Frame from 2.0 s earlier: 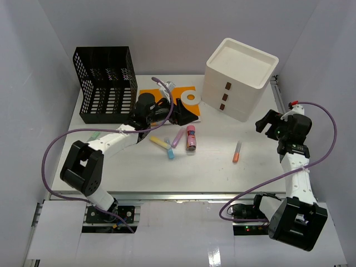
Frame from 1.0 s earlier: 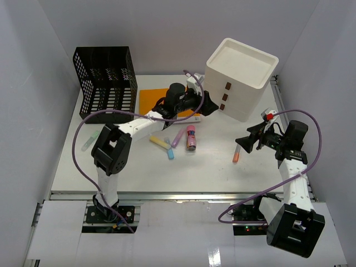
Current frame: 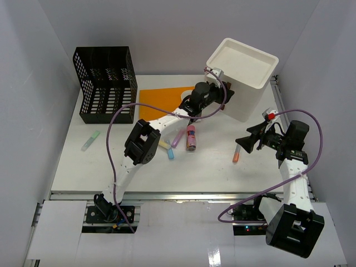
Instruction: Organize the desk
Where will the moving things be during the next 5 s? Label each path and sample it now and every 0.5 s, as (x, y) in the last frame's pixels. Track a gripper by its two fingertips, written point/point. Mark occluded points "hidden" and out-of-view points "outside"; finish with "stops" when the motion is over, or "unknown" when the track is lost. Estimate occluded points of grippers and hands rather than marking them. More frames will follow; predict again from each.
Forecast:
white top drawer with brown handle: (234, 81) (234, 81) (230, 86) (227, 90) stops
orange highlighter: (237, 152) (237, 152) (237, 152) (237, 152) (237, 152) (237, 152) (237, 152) (237, 152) (236, 152) (229, 137) (219, 116)
robot's left gripper: (226, 89)/(233, 92) (229, 89)/(230, 89) (220, 97)/(221, 98) (215, 99)/(220, 102) (204, 95)/(219, 104) (156, 122)/(173, 129) (137, 134)/(155, 140) (135, 135)/(153, 141) (135, 135)/(154, 141) (138, 136)/(156, 143) (149, 144)/(166, 148)
robot's right gripper: (236, 139)/(246, 129) (236, 139)/(246, 129) (236, 139)/(246, 129) (235, 140)/(244, 130) (234, 143)/(242, 132) (225, 148)/(236, 136) (226, 153)/(241, 144) (231, 151)/(245, 146) (232, 153)/(239, 150) (228, 151)/(230, 150) (219, 120)/(220, 118)

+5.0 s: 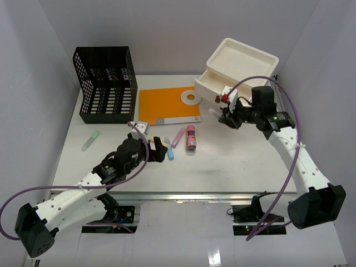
orange highlighter: (219, 116) (224, 79) (230, 95) stops
yellow highlighter: (160, 142) (160, 142) (160, 142) (160, 142) (160, 142) (160, 142) (174, 132) (199, 133) (205, 132) (208, 130) (211, 116)
robot's left gripper: (150, 144)/(167, 148) (151, 143)/(165, 137) (154, 142)/(165, 134) (154, 147)/(164, 139) (157, 145)/(163, 141) (158, 142)/(162, 140) (178, 134)/(181, 132) (202, 135)/(205, 135) (207, 132)/(209, 132) (208, 132)/(211, 132) (196, 132)/(206, 135)
robot's right gripper: (219, 120)/(220, 117) (224, 85)/(226, 82) (225, 90)/(238, 76) (218, 135)/(227, 118) (218, 143)/(226, 126) (216, 146)/(223, 129) (208, 140)/(213, 129) (204, 123)/(210, 119) (204, 120)/(209, 119) (204, 120)/(206, 120) (209, 99)/(212, 98)

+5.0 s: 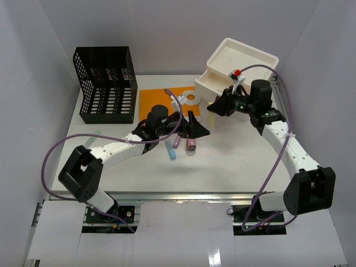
yellow highlighter: (211, 116) (228, 82) hidden hidden hidden hidden hidden hidden hidden hidden hidden
blue highlighter: (170, 149) (170, 149) (170, 149) (170, 149) (170, 149) (181, 144) (193, 139) (205, 134) (209, 133) (211, 131) (218, 102)
robot's left gripper: (200, 131)/(209, 133) (167, 139)/(180, 141) (159, 149)/(172, 146) (163, 151)/(172, 149) (166, 150)/(175, 149) (165, 152)/(170, 151) (173, 151)/(178, 150) (203, 137)/(206, 137) (209, 136)/(212, 136) (208, 135)/(216, 136) (193, 130)/(204, 140)
robot's right gripper: (208, 107)/(210, 105) (228, 72)/(232, 70) (230, 81)/(237, 77) (222, 100)/(237, 85) (219, 138)/(230, 124) (219, 139)/(229, 123) (212, 144)/(217, 133) (206, 128)/(213, 125) (208, 122)/(211, 122) (207, 121)/(209, 120) (215, 90)/(217, 88)

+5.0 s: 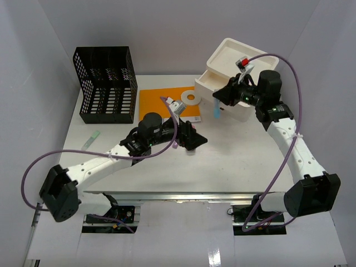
blue highlighter: (216, 104) (233, 83) (231, 92) stops
pink-purple highlighter: (179, 137) (179, 137) (179, 137) hidden (177, 137) (176, 135) (196, 130) (207, 130) (209, 130) (217, 114) (233, 84)
robot's left gripper: (196, 130)/(206, 139) (166, 142)/(181, 150) (167, 140)/(181, 146) (172, 139)/(183, 143) (174, 139)/(179, 140) (171, 139)/(176, 139) (193, 134)/(197, 135) (205, 133)/(208, 133) (206, 134)/(210, 134) (195, 131)/(207, 133) (156, 137)/(171, 137)
robot's right gripper: (213, 93)/(215, 92) (230, 72)/(233, 70) (224, 84)/(242, 74) (216, 128)/(227, 113) (218, 137)/(227, 122) (214, 136)/(222, 127) (210, 128)/(216, 128) (207, 124)/(211, 125) (205, 123)/(207, 123) (211, 112)/(213, 110) (234, 75)/(238, 74)

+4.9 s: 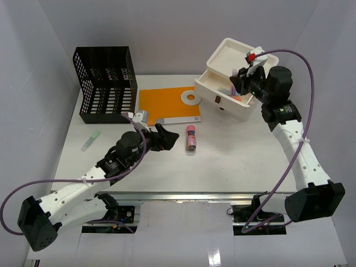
pink-purple highlighter: (234, 82) (232, 92) hidden (230, 95) stops
green highlighter: (91, 141) (91, 141) hidden hidden hidden hidden hidden hidden (109, 138) (142, 133) (179, 134)
robot's left gripper: (163, 134)/(178, 134) (138, 141)/(154, 137) (121, 144)/(135, 135) (98, 134)/(116, 131) (94, 134)/(111, 137) (87, 136)/(103, 138) (89, 138)/(102, 140) (93, 139)/(101, 140) (107, 141)/(111, 142) (132, 129)/(135, 129) (180, 137)/(182, 138)
robot's right gripper: (231, 77)/(234, 75) (234, 84)/(241, 81) (219, 102)/(233, 87) (209, 146)/(213, 128) (210, 145)/(214, 127) (212, 144)/(216, 126) (214, 142)/(218, 124) (214, 142)/(219, 124) (216, 141)/(221, 124) (215, 143)/(219, 127) (203, 123)/(211, 117)

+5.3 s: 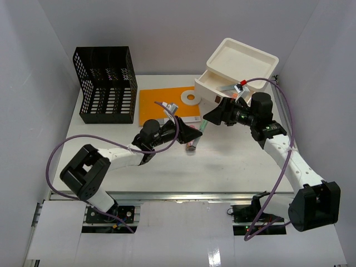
white top drawer with brown handle: (226, 91) (226, 91) (226, 91) (226, 91) (226, 91) (226, 91) (226, 91) (226, 91) (229, 87) (233, 82) (234, 81)
green highlighter: (200, 133) (206, 130) (211, 127) (213, 125) hidden hidden hidden (229, 91) hidden hidden hidden
robot's left gripper: (200, 131)/(202, 132) (208, 128)/(210, 129) (209, 126)/(212, 128) (194, 119)/(206, 127) (167, 130)/(181, 137) (163, 134)/(177, 142) (164, 134)/(178, 143) (164, 137)/(178, 146) (166, 137)/(179, 146) (170, 137)/(183, 146) (192, 125)/(202, 129)
robot's right gripper: (203, 116)/(214, 116) (206, 117)/(212, 118) (207, 117)/(210, 118) (212, 102)/(216, 101) (230, 72)/(235, 71) (232, 80)/(237, 78) (219, 88)/(236, 78) (206, 116)/(208, 107) (217, 101)/(220, 97) (219, 93)/(227, 86) (217, 130)/(224, 116)

